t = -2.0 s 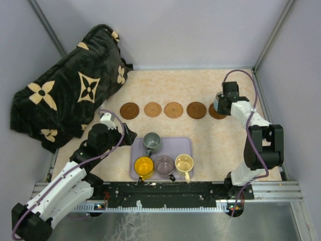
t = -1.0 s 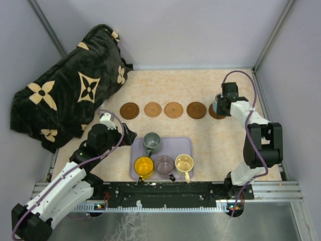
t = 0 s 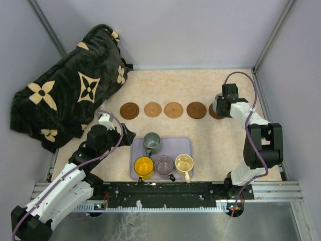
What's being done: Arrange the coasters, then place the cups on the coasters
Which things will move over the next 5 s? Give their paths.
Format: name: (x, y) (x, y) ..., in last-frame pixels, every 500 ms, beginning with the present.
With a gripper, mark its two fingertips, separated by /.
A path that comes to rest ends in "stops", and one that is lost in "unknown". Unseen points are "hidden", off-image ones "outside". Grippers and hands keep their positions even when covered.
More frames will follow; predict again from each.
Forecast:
cream mug: (184, 165) (184, 165) (184, 165) (184, 165) (184, 165) (184, 165) (184, 165) (184, 165) (183, 163) (183, 160) (184, 158)
robot's left gripper: (120, 134)/(135, 134) (120, 134)/(134, 134) (120, 134)/(135, 134) (120, 134)/(135, 134) (121, 136)/(136, 136) (121, 137)/(135, 137) (121, 137)/(135, 137) (122, 139)/(136, 139) stops
robot's right gripper: (219, 115)/(226, 116) (220, 115)/(226, 116) (216, 118)/(224, 119) (204, 131)/(211, 132) (191, 156)/(199, 154) (184, 172)/(192, 169) (185, 179)/(193, 176) (184, 179)/(190, 177) (184, 177)/(188, 176) (183, 173)/(188, 172) (185, 170)/(186, 170)

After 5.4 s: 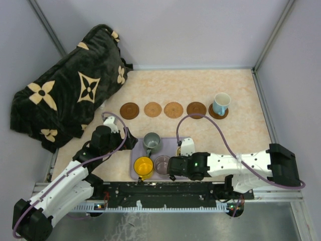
cream mug: (185, 156) (189, 138) (194, 117) (196, 103) (195, 102) (197, 103) stops
robot's right gripper: (186, 167)/(188, 167) (189, 144)/(191, 143) (200, 116)/(202, 116) (197, 109)/(199, 109) (196, 109)/(198, 109) (198, 110)/(199, 110) (199, 112)/(201, 112) stops

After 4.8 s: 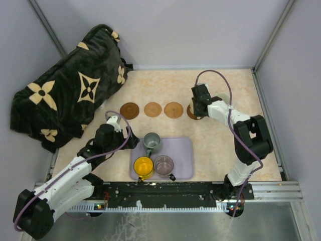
robot's left gripper: (125, 140)/(139, 139) (125, 140)/(139, 140) (125, 140)/(139, 140) (125, 140)/(139, 139) (125, 139)/(139, 139) (123, 140)/(138, 140) (126, 140)/(140, 141) (134, 144)/(147, 148) (140, 148)/(153, 153) (142, 145)/(155, 150) (141, 145)/(154, 150)
robot's right gripper: (198, 114)/(200, 114) (196, 112)/(202, 112) (195, 111)/(203, 111) (196, 108)/(204, 108) (198, 108)/(206, 109) (180, 125)/(188, 124) (169, 152)/(176, 149) (174, 161)/(182, 159) (174, 161)/(182, 158) (173, 166)/(180, 163) (170, 180)/(177, 175)

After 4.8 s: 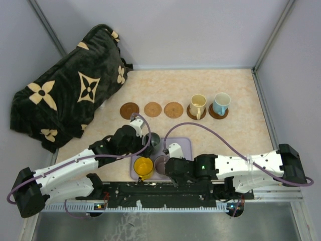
purple mug with black handle: (164, 166) (164, 166) (164, 166) (165, 164) (166, 161) (175, 144) (173, 110) hidden hidden hidden hidden
robot's left gripper: (141, 144)/(154, 149) (140, 144)/(153, 149) (139, 145)/(152, 149) (139, 145)/(152, 149) (138, 144)/(152, 149) (136, 142)/(151, 146) (132, 140)/(147, 143) stops
robot's right gripper: (172, 178)/(178, 174) (168, 180)/(175, 175) (168, 177)/(173, 174) (170, 175)/(171, 174) (172, 172)/(174, 171) (178, 153)/(180, 153) (171, 120)/(173, 120) (174, 113)/(176, 113) stops

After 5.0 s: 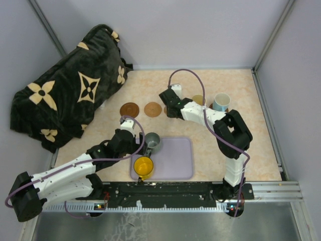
gray-green mug: (152, 143) (152, 143) (152, 143) (152, 143) (152, 143) (152, 143) (152, 143) (152, 143) (153, 143) (156, 142) (155, 131)
robot's left gripper: (131, 142)/(146, 144) (131, 142)/(146, 144) (131, 142)/(147, 144) (132, 141)/(147, 144) (132, 142)/(148, 144) (133, 142)/(149, 145) (138, 145)/(152, 149) (141, 148)/(154, 153) (144, 150)/(154, 153) (149, 150)/(152, 151) (148, 140)/(151, 141)
robot's right gripper: (173, 113)/(175, 113) (173, 113)/(175, 113) (173, 113)/(175, 113) (172, 113)/(175, 113) (171, 112)/(176, 112) (172, 107)/(180, 107) (181, 111)/(190, 111) (185, 115)/(194, 116) (183, 123)/(192, 124) (183, 126)/(192, 126) (189, 134)/(197, 135)

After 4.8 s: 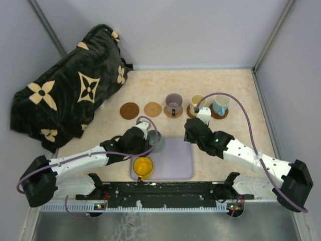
gray-green mug: (154, 141) (156, 116) (150, 105) stops
robot's left gripper: (148, 148)/(150, 149) (151, 124)/(154, 125) (144, 113)/(146, 114) (148, 112)/(151, 112) (149, 111)/(152, 111) (150, 112)/(153, 112) (150, 112)/(153, 112) (148, 113)/(151, 113) (148, 114)/(151, 114) (147, 114)/(151, 114) (144, 116)/(153, 115)
robot's right gripper: (186, 132)/(195, 133) (193, 137)/(201, 137) (195, 139)/(202, 139) (194, 141)/(201, 142) (193, 142)/(200, 142) (193, 142)/(200, 143) (192, 142)/(200, 142) stops

